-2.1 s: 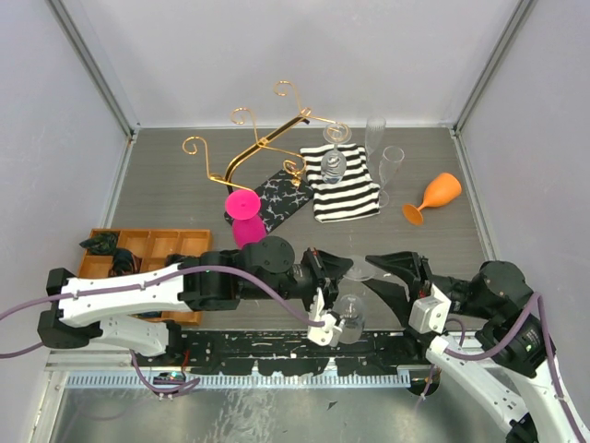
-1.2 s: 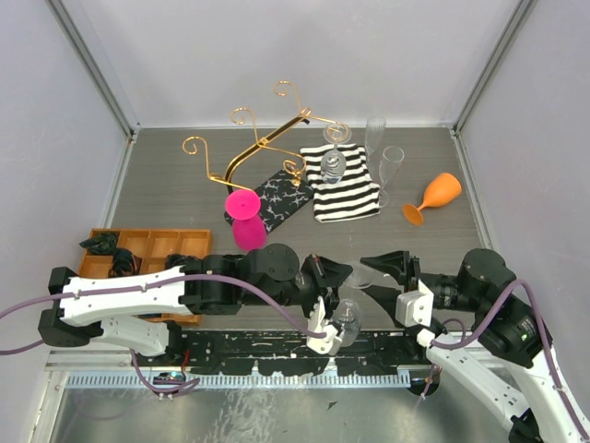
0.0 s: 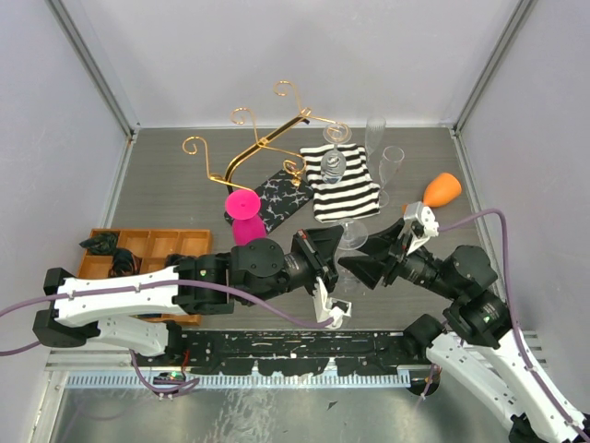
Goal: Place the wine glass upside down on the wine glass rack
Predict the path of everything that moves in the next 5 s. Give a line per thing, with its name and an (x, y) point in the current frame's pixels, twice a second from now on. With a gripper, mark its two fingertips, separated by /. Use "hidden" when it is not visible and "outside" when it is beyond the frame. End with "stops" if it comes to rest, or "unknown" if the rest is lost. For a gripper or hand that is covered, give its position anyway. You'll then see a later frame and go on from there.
clear round wine glass: (348, 262) (349, 261) (350, 258) (350, 255) (350, 251) (347, 241) (333, 230) (311, 217) (291, 201) (282, 191) (277, 182)
robot's left gripper: (342, 230)/(342, 231) (343, 230)/(342, 231) (343, 228)/(342, 229) (339, 224)/(338, 233) (335, 219)/(335, 241) (272, 160)/(300, 198) (189, 137)/(230, 147) (165, 159)/(200, 155) (171, 165)/(204, 162) (164, 171)/(198, 169) (162, 171)/(197, 171)
robot's right gripper: (338, 257)/(346, 242) (339, 253)/(342, 245) (339, 249)/(341, 245) (339, 247)/(341, 243) (342, 239)/(344, 236) (341, 230)/(343, 227) (325, 222)/(328, 219) (304, 212)/(306, 208) (285, 193)/(287, 190) (272, 182)/(274, 179) (270, 174)/(272, 171)

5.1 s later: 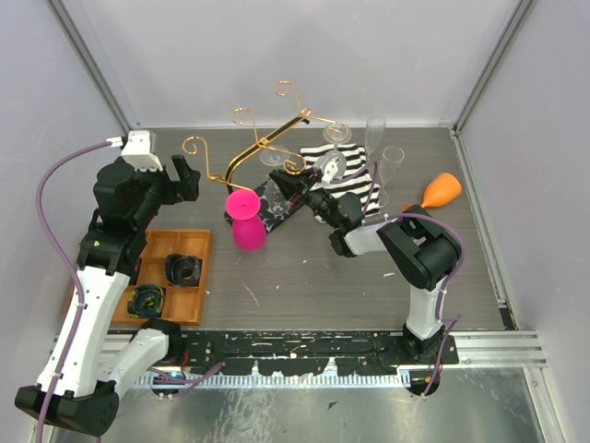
clear round wine glass: (276, 179) (282, 178) (289, 178) (296, 179) (298, 184) stops
robot's left gripper: (162, 172)/(197, 171) (159, 173)/(195, 172) (158, 173)/(193, 171) (157, 173)/(192, 171) (155, 173)/(191, 171) (155, 173)/(191, 171) (155, 173)/(191, 171) (154, 173)/(191, 171) (151, 175)/(188, 172) (148, 187)/(183, 181) (151, 229)/(185, 216)
robot's right gripper: (270, 173)/(273, 170) (277, 166)/(279, 164) (284, 168)/(287, 166) (293, 170)/(296, 168) (292, 179)/(295, 177) (286, 178)/(289, 176) (280, 179)/(288, 171) (280, 185)/(296, 169) (296, 193)/(317, 176) (315, 203)/(338, 189) (337, 225)/(364, 223)

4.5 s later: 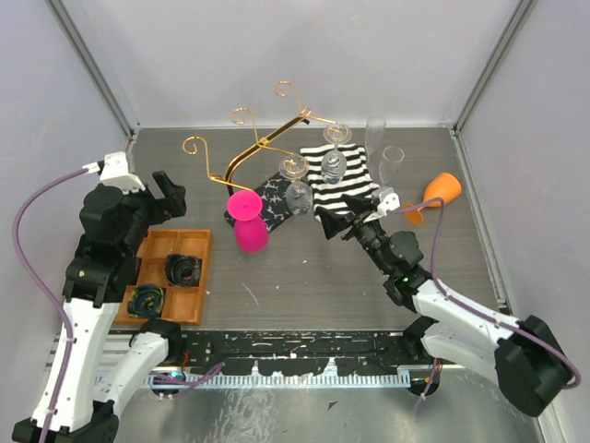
robot's left gripper: (147, 194)/(182, 187) (149, 232)/(183, 218) (159, 224)/(191, 211) (153, 213)/(187, 201) (145, 216)/(180, 206) (147, 218)/(181, 208) (148, 217)/(182, 208) (150, 217)/(184, 208) (150, 216)/(184, 208) (160, 193)/(194, 187) (170, 137)/(205, 137)
robot's right gripper: (319, 206)/(342, 195) (336, 227)/(366, 226) (343, 230)/(376, 230) (362, 228)/(396, 232) (375, 197)/(409, 206) (375, 185)/(406, 195) (368, 187)/(395, 196) (372, 185)/(394, 193) (373, 188)/(397, 196) (373, 198)/(397, 207) (374, 210)/(398, 219)

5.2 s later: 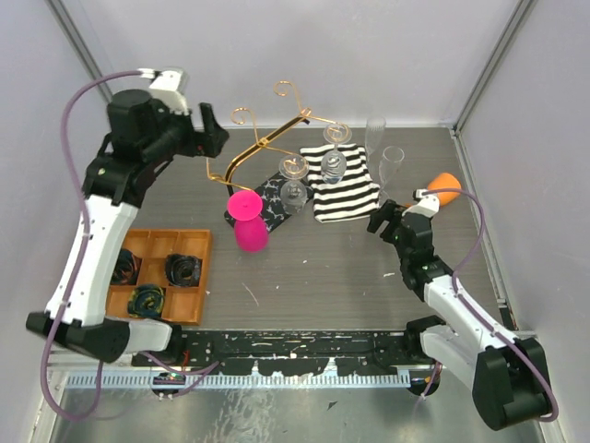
clear round wine glass: (293, 186) (294, 186) (296, 186) (296, 185) (294, 174) (293, 160) (296, 156) (297, 155) (297, 155) hidden (297, 155)
gold rack with black base: (265, 175) (265, 175) (265, 175) (265, 176) (259, 179) stops
pink wine glass: (248, 221) (248, 221) (248, 221) (253, 222) (271, 219) (293, 211) (304, 203) stops
clear tulip wine glass: (335, 154) (335, 154) (335, 154) (335, 153) (315, 138) (296, 124) (291, 120) (291, 119) (292, 119) hidden (291, 119)
robot's left gripper: (195, 128)/(227, 133) (233, 154)/(256, 163) (237, 151)/(255, 159) (243, 155)/(253, 160) (242, 161)/(253, 162) (241, 163)/(251, 161) (246, 161)/(258, 156) (223, 143)/(247, 135) (135, 174)/(177, 167) (110, 218)/(152, 207) (103, 225)/(144, 212)
robot's right gripper: (374, 214)/(398, 222) (372, 218)/(396, 225) (371, 219)/(395, 226) (370, 221)/(394, 228) (370, 223)/(395, 230) (372, 226)/(396, 233) (377, 228)/(403, 236) (387, 199)/(416, 209) (334, 147)/(365, 154) (249, 147)/(282, 144) (242, 162)/(266, 156)

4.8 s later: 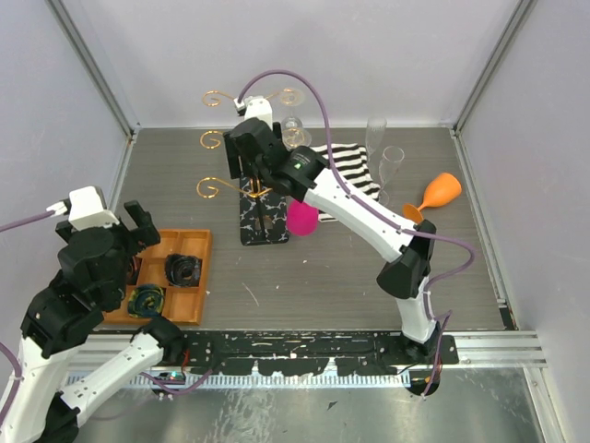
clear round wine glass: (297, 155) (297, 155) (297, 155) hidden (292, 138) stops
pink wine glass: (304, 203) (305, 203) (309, 199) (331, 177) (336, 168) (337, 164) stops
clear tulip wine glass: (291, 119) (290, 119) (287, 117) (272, 111) (258, 114) (253, 115) stops
robot's left gripper: (105, 223)/(146, 211) (100, 229)/(142, 216) (97, 232)/(138, 217) (95, 233)/(136, 219) (97, 235)/(138, 221) (98, 235)/(139, 221) (123, 223)/(163, 215) (141, 218)/(180, 214) (147, 219)/(186, 217) stops
robot's right gripper: (238, 161)/(266, 155) (245, 164)/(261, 159) (251, 163)/(261, 159) (273, 160)/(279, 154) (278, 163)/(283, 156) (272, 163)/(286, 145) (314, 163)/(340, 148) (358, 201)/(387, 200) (376, 209)/(402, 216) (377, 199)/(400, 206) (378, 186)/(399, 191)

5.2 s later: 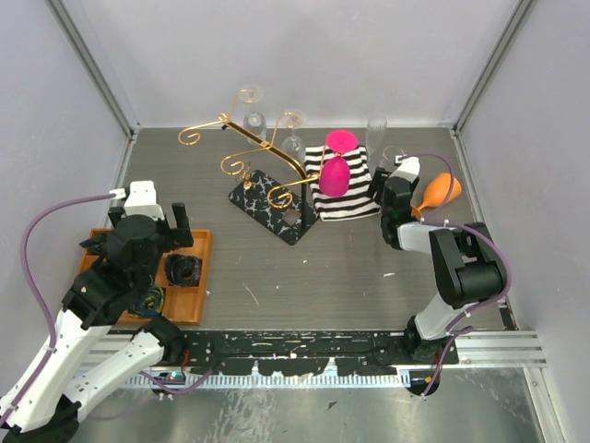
clear champagne flute: (388, 174) (388, 174) (388, 174) (388, 174) (388, 174) (389, 173) (392, 174) (396, 184) (401, 196) (380, 211) (352, 227)
robot's right gripper: (377, 181)/(398, 186) (370, 188)/(397, 194) (370, 189)/(395, 195) (372, 185)/(395, 190) (372, 179)/(398, 184) (379, 176)/(397, 179) (385, 173)/(402, 176) (391, 182)/(407, 186) (396, 192)/(413, 197) (370, 208)/(388, 210) (342, 228)/(360, 225)

